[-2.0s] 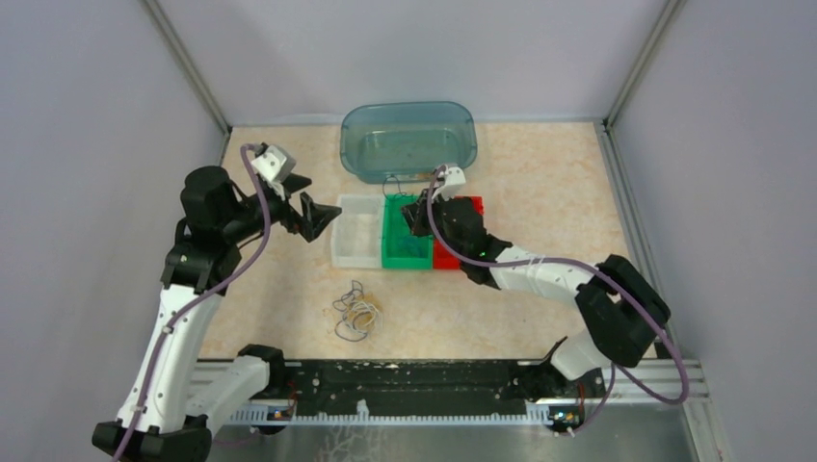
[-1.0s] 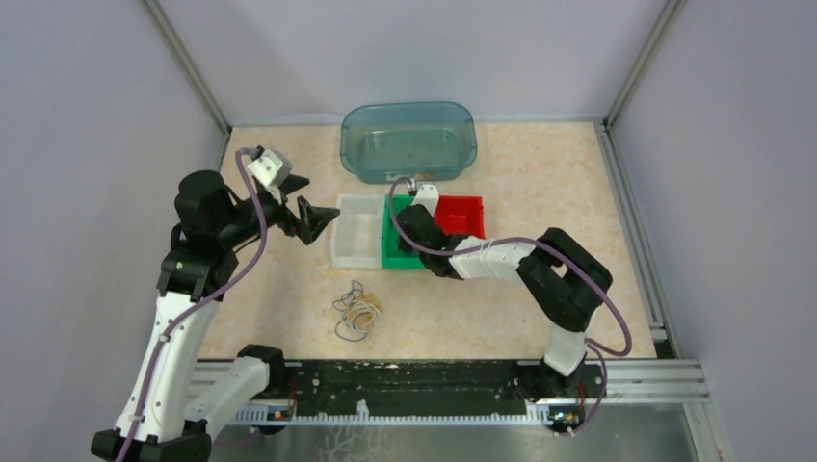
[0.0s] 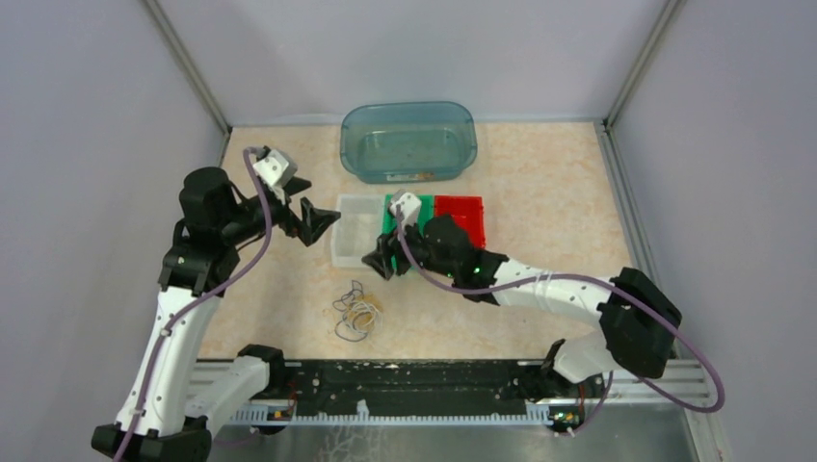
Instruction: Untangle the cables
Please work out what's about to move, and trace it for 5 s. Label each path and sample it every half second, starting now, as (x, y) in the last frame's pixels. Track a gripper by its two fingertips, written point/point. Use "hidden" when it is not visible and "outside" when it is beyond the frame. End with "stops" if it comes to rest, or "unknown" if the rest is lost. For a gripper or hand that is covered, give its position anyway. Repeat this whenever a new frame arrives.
tangled cable bundle: (356, 311) (356, 311) (356, 312) (356, 313) (356, 314) (355, 313) (353, 298) (351, 284) (336, 286) (326, 285) (336, 269)
yellow cable: (363, 313) (363, 313) (362, 313) (361, 315) (362, 316) (358, 313) (353, 285) (342, 256) (314, 243) (306, 240) (310, 223)
white cable: (360, 310) hidden hidden (359, 313) (359, 314) (356, 313) (357, 294) (355, 278) (338, 279) (329, 275) (336, 256)
robot's left gripper: (313, 184)/(340, 212) (308, 195)/(334, 223) (287, 205)/(312, 230) (302, 226)/(319, 259) (307, 249)/(319, 285) (306, 241)/(320, 276) (311, 224)/(325, 259) (319, 228)/(327, 264) (326, 230)/(330, 256) (329, 240)/(331, 253) (327, 231)/(334, 258)
robot's right gripper: (364, 256)/(377, 242) (349, 319)/(354, 302) (338, 316)/(340, 307) (337, 290)/(337, 290) (335, 307)/(342, 293) (337, 310)/(337, 310) (337, 252)/(337, 251) (324, 215)/(324, 215) (291, 217)/(291, 216) (296, 203)/(296, 203) (304, 183)/(304, 182)

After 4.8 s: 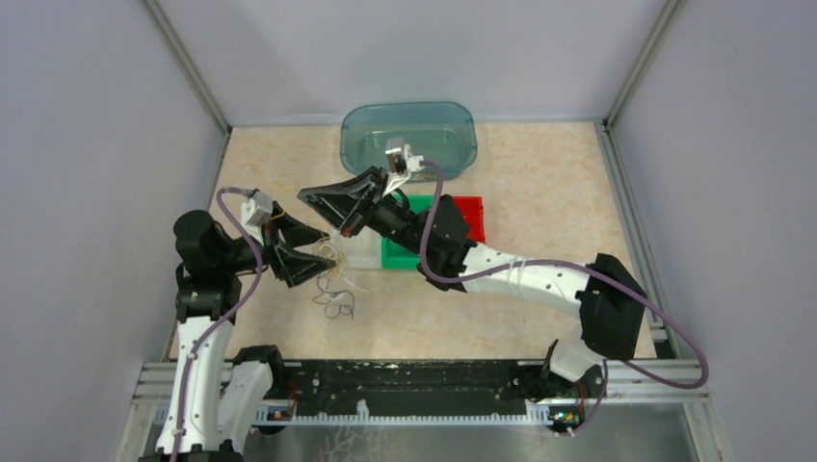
tangled cable bundle: (333, 274) (341, 257) (321, 277) (332, 273) (345, 282) (354, 272) (376, 274) (385, 283) (362, 284) (343, 273) (386, 275)
yellow cable: (309, 232) (313, 204) (294, 214) (301, 216) (303, 202) (312, 189) (340, 173) (345, 168) (320, 166) (312, 156) (335, 150)
white cable: (334, 262) (340, 245) (324, 265) (333, 265) (343, 270) (350, 265) (370, 267) (383, 276) (363, 274) (344, 267) (384, 275)
robot's left gripper: (329, 236)/(335, 261) (322, 213)/(332, 241) (326, 206)/(334, 232) (338, 228)/(340, 237) (342, 241)/(343, 245) (341, 250)/(344, 258) (332, 254)/(335, 260) (331, 253)/(344, 282) (357, 245)/(360, 282) (359, 241)/(361, 248) (354, 255)/(360, 277)
robot's right gripper: (299, 192)/(299, 192) (304, 177)/(305, 177) (288, 171)/(288, 171) (287, 174)/(287, 174) (304, 152)/(304, 152) (320, 130)/(321, 130) (346, 114)/(346, 114) (360, 102)/(360, 101) (311, 114)/(311, 114) (301, 105)/(301, 105) (328, 87)/(328, 86)

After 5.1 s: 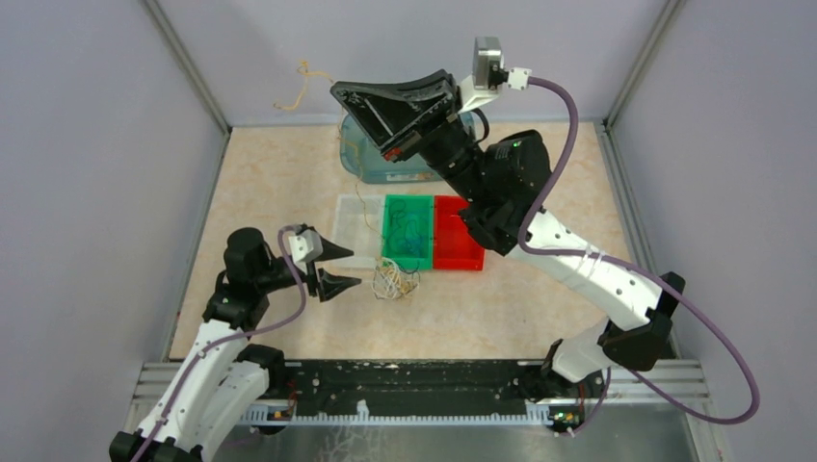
tangled cable bundle: (394, 278) (375, 280) (363, 286) (366, 295) (358, 296) (351, 294) (346, 290) (348, 280) (347, 290) (344, 286) (344, 302)
yellow cable: (340, 149) (331, 156) (325, 162) (322, 171) (314, 188) (330, 224) (351, 258) (355, 255) (345, 263) stops
white cable: (391, 278) (375, 276) (366, 277) (369, 287) (363, 290) (357, 287) (352, 280) (351, 274) (352, 285) (348, 282) (350, 293)
robot's left gripper: (354, 253)/(361, 279) (364, 259)/(366, 286) (363, 255)/(365, 283) (363, 251)/(365, 279) (364, 258)/(364, 258) (356, 244)/(356, 244) stops
robot's right gripper: (333, 85)/(333, 84) (321, 92)/(321, 92) (313, 103)/(314, 103) (310, 113)/(310, 112) (308, 119)/(308, 119) (345, 191)/(358, 175) (375, 257)/(380, 230) (399, 233)/(410, 208) (350, 259)/(356, 229) (344, 279)/(340, 242) (316, 275)/(315, 263)

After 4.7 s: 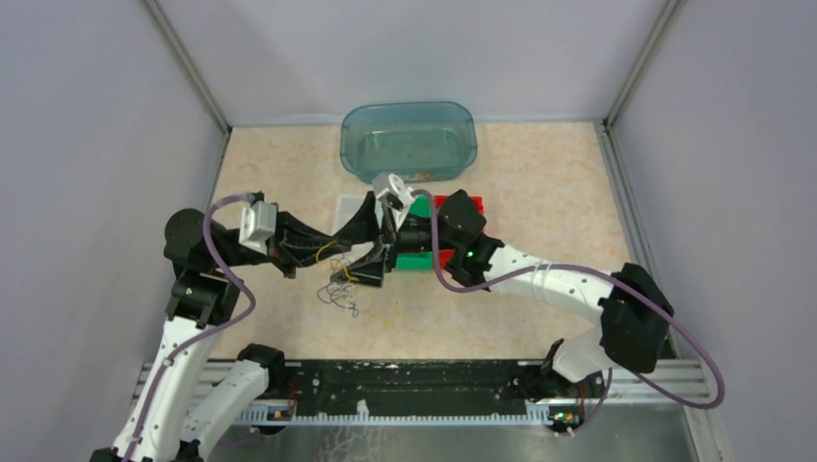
tangled cable bundle: (340, 285) (347, 311) (352, 329) stops
yellow cable: (336, 263) (342, 266) (340, 265) (334, 259) (344, 254) (348, 239) (346, 237) (398, 222) (449, 208) (461, 225) (454, 240)
white cable: (342, 281) (355, 300) (356, 315) (350, 322) stops
robot's left gripper: (351, 244)/(351, 244) (348, 237)/(348, 237) (333, 221)/(333, 221) (329, 205)/(329, 205) (348, 225)/(348, 225) (352, 223)/(352, 223) (353, 223)/(353, 223) (343, 200)/(357, 233) (326, 201)/(351, 229) (327, 205)/(351, 235) (329, 206)/(352, 237)
robot's right gripper: (329, 277)/(325, 246) (327, 282)/(326, 274) (344, 290)/(346, 285) (372, 247)/(383, 233) (405, 216)/(419, 190) (359, 266)/(357, 232) (333, 259)/(330, 246) (357, 216)/(357, 216) (433, 208)/(433, 207) (446, 221)/(446, 221) (442, 219)/(456, 219)

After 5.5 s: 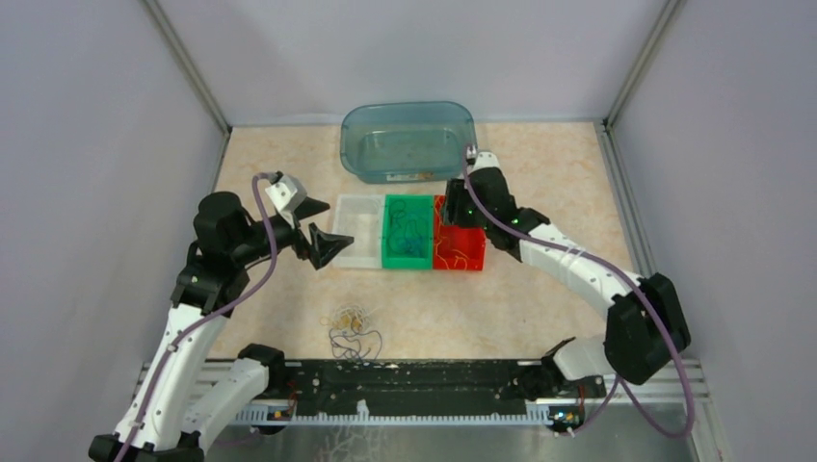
yellow cable: (451, 243) (448, 235) (448, 233) (450, 233) (453, 233) (455, 231) stops
white cable: (350, 322) (350, 322) (350, 322) (350, 322) (350, 322) (350, 322) (350, 322) (350, 322) (350, 322) (351, 315) (352, 299)
robot's left gripper: (330, 207)/(353, 237) (331, 205)/(353, 236) (330, 205)/(353, 236) (330, 205)/(352, 236) (330, 205)/(352, 236) (329, 207)/(351, 240) (327, 205)/(350, 236) (301, 205)/(324, 229) (307, 215)/(328, 240) (307, 214)/(328, 239) (315, 220)/(332, 248)
robot's right gripper: (441, 211)/(460, 210) (448, 260)/(467, 257) (449, 263)/(456, 263) (454, 235)/(454, 235) (450, 232)/(451, 232) (440, 206)/(455, 205) (394, 251)/(408, 238) (369, 309)/(375, 292) (359, 322)/(360, 309) (366, 316)/(366, 315) (350, 274)/(350, 274)

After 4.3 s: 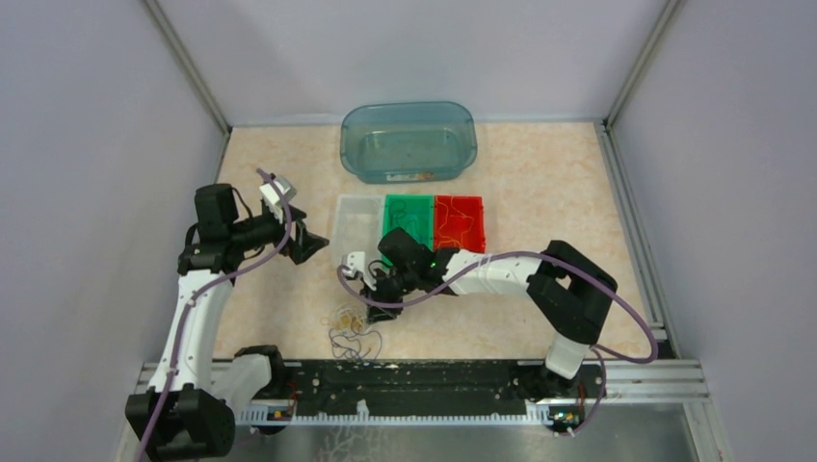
tangled cable bundle: (352, 333) (353, 329) (354, 325) (354, 325) (352, 325) (351, 300) (350, 295) (352, 298) (355, 306) (356, 314) (354, 314)
white cable: (350, 322) (352, 305) (354, 289) (342, 272) (342, 272) (322, 239) (308, 224) (297, 219) (272, 197) (222, 172) (159, 147)
robot's left gripper: (307, 215)/(328, 239) (308, 214)/(329, 239) (325, 228)/(334, 264) (333, 233)/(339, 271) (350, 255)/(350, 255) (337, 211)/(337, 211) (335, 206)/(335, 206) (328, 192)/(328, 192) (314, 166)/(314, 166) (264, 108)/(264, 108) (156, 40)/(156, 40)
robot's right gripper: (366, 322)/(367, 316) (358, 293)/(358, 293) (343, 257)/(343, 257) (324, 237)/(324, 237) (317, 228)/(318, 226) (354, 255)/(366, 217) (327, 255)/(332, 232) (315, 271)/(317, 256) (326, 287)/(331, 275) (337, 294)/(343, 282) (339, 299)/(347, 284)

